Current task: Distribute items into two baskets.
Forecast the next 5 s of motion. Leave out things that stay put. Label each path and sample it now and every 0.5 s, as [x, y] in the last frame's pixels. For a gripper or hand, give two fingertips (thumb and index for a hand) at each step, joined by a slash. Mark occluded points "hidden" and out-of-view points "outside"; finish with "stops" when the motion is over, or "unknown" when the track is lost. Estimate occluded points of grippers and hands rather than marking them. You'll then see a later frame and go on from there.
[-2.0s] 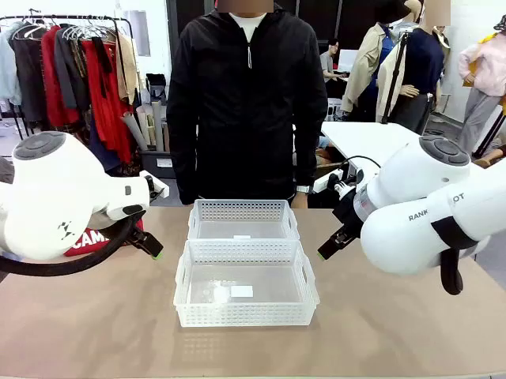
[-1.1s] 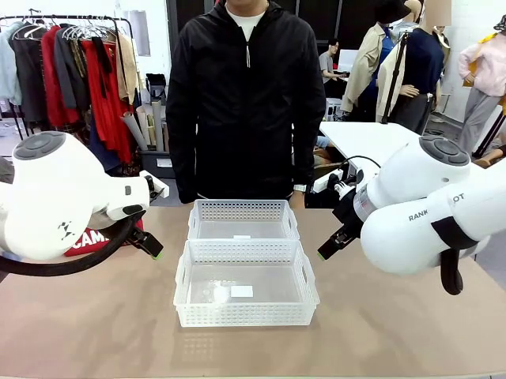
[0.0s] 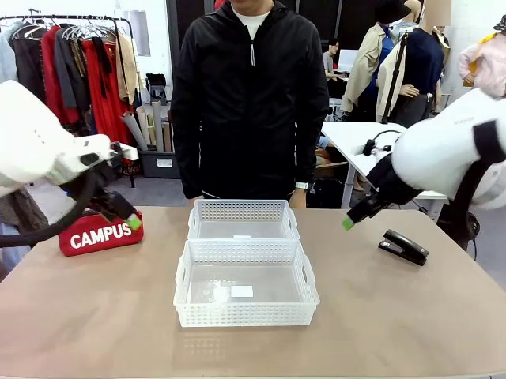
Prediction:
hand on the left: [205, 216]/[198, 223] [209, 211]/[202, 219] [219, 198]/[214, 204] [206, 143]/[207, 153] [182, 149]/[175, 161] [158, 173]/[138, 185] [147, 182]/[122, 194] [145, 182]/[120, 194] [145, 181]/[119, 193] [155, 178]/[130, 189] [161, 176]/[136, 187]
robot's left gripper: [137, 228]/[116, 220] [90, 213]/[71, 210] [44, 187]/[24, 191] [36, 155]/[21, 163] [31, 146]/[16, 155] [31, 147]/[16, 155] [31, 147]/[16, 155] [34, 147]/[19, 154] [61, 155]/[48, 157] [81, 172]/[74, 167] [88, 195]/[87, 183]
robot's right gripper: [368, 216]/[345, 226] [398, 206]/[378, 208] [440, 197]/[426, 193] [471, 188]/[461, 181] [479, 188]/[470, 180] stops

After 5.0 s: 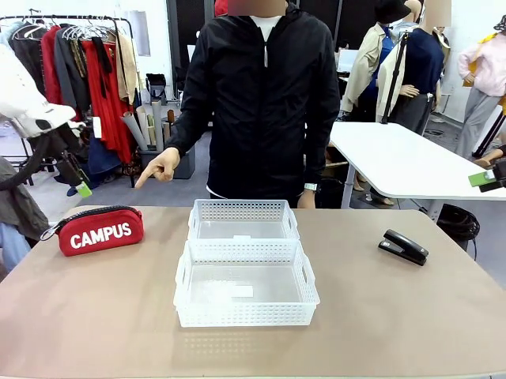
red CAMPUS pencil case: [101, 231] [101, 231] [101, 231] [101, 231] [101, 231] [101, 231] [100, 232] [99, 228] [95, 205] [74, 163] [67, 158]
hand on the left: [161, 176]/[136, 187] [162, 176]/[138, 187] [161, 176]/[137, 187] [172, 178]/[154, 189] [194, 182]/[183, 192] [201, 212]/[195, 219] [203, 216]/[198, 222] outside outside outside outside
robot's left gripper: [88, 195]/[87, 183] [89, 212]/[94, 197] [88, 224]/[98, 208] [92, 235]/[102, 218] [96, 243]/[104, 226] [98, 241]/[102, 232] [100, 237]/[101, 236] [100, 237]/[101, 236] [95, 213]/[96, 211] [74, 170]/[75, 168] [67, 166]/[68, 164]

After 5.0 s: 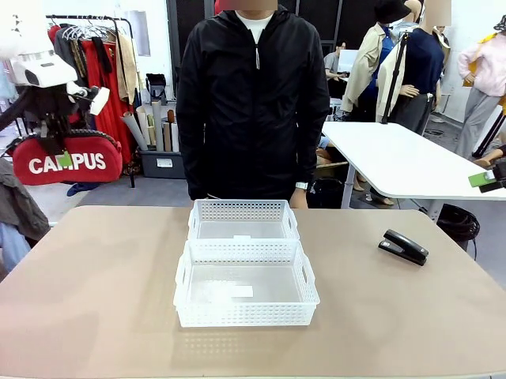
red CAMPUS pencil case: [67, 158] [68, 157] [68, 156] [68, 156] [68, 156] [69, 157] [70, 163] [82, 173] [97, 187] [114, 201] [131, 213]
hand on the left: outside outside [256, 167]/[239, 178] [256, 171]/[238, 185] [255, 176]/[238, 192] [255, 181]/[237, 197] [255, 181]/[236, 197] [259, 182]/[240, 198] stops
robot's left gripper: [67, 166]/[68, 164] [67, 164]/[68, 163] [67, 164]/[69, 162] [67, 164]/[69, 162] [67, 164]/[69, 162] [68, 164]/[69, 163] [71, 171]/[72, 169] [80, 182]/[82, 179] [97, 197]/[99, 195] [115, 211]/[116, 208] [130, 221]/[132, 218]

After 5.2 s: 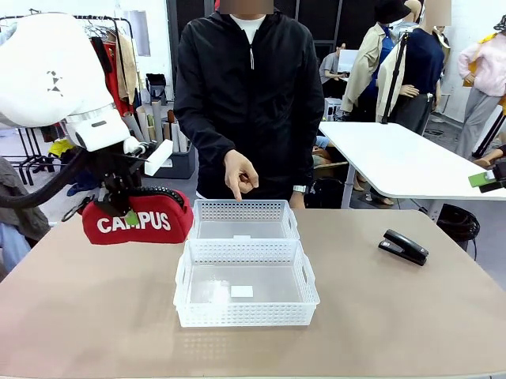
red CAMPUS pencil case: [138, 217] [153, 236] [120, 236] [69, 233] [70, 233] [70, 233] [70, 233] [70, 233] [70, 233] [100, 220] [137, 206]
hand on the left: [257, 186]/[240, 201] [247, 126]/[229, 93] [236, 96]/[204, 56] [221, 102]/[191, 67] [224, 111]/[198, 84] [235, 132]/[215, 123] [246, 154]/[233, 161] [247, 163]/[235, 178] [246, 169]/[234, 189] stops
robot's left gripper: [135, 225]/[137, 223] [150, 243]/[152, 240] [121, 240]/[123, 237] [66, 239]/[69, 237] [66, 240]/[69, 238] [66, 240]/[69, 238] [66, 240]/[69, 238] [66, 240]/[69, 238] [68, 239]/[71, 237] [99, 226]/[101, 223] [133, 212]/[135, 211]

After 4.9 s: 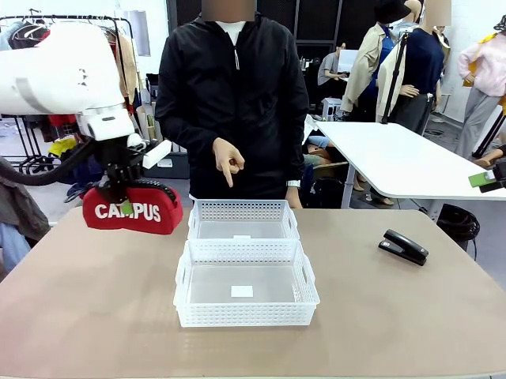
red CAMPUS pencil case: [132, 208] [157, 202] [185, 197] [207, 194] [224, 195] [237, 200] [242, 210] [242, 219] [244, 223] stops
hand on the left: [242, 167]/[231, 186] [246, 168]/[233, 187] [251, 170]/[237, 189] [252, 170]/[238, 189] [253, 171]/[240, 189] [252, 171]/[240, 189] outside outside outside outside outside
hand on the right: [285, 207]/[293, 216] [287, 207]/[293, 216] [292, 207]/[298, 216] [294, 208]/[300, 216] [294, 208]/[299, 217] [293, 208]/[299, 217] [293, 208]/[298, 217] [294, 208]/[300, 217] [296, 209]/[301, 217] [296, 209]/[302, 218] [302, 205]/[306, 214]
robot's left gripper: [127, 215]/[129, 213] [154, 208]/[156, 206] [183, 205]/[184, 204] [204, 201]/[205, 200] [223, 203]/[224, 202] [236, 207]/[236, 206] [239, 217]/[240, 215] [240, 225]/[240, 223] [241, 229]/[241, 227] [242, 232]/[243, 230] [242, 233]/[243, 231]

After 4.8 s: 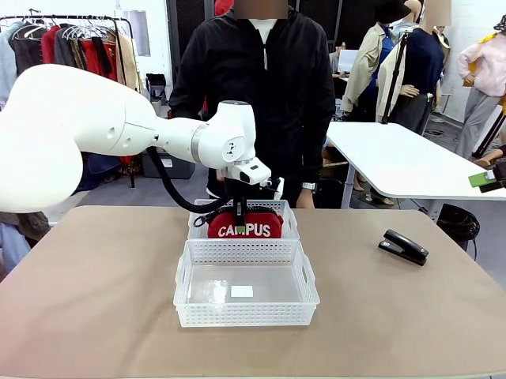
hand on the left: outside [183, 202]/[176, 209] [187, 206]/[181, 213] [192, 210]/[186, 217] [197, 213]/[191, 220] outside outside outside outside outside outside
hand on the right: [296, 209]/[302, 218] [309, 200]/[312, 208] [308, 202]/[312, 209] [303, 205]/[308, 213] [298, 207]/[304, 216] [297, 209]/[303, 217] [296, 210]/[302, 218] [296, 210]/[301, 219] [294, 206]/[299, 214] [292, 202]/[295, 208] [290, 197]/[292, 202]
robot's left gripper: [242, 233]/[243, 231] [242, 233]/[243, 232] [239, 232]/[240, 222] [231, 219]/[232, 203] [230, 218]/[230, 201] [230, 218]/[230, 201] [230, 217]/[230, 200] [193, 178]/[183, 166] [140, 167]/[124, 164] [92, 176]/[72, 177] [78, 176]/[61, 179]

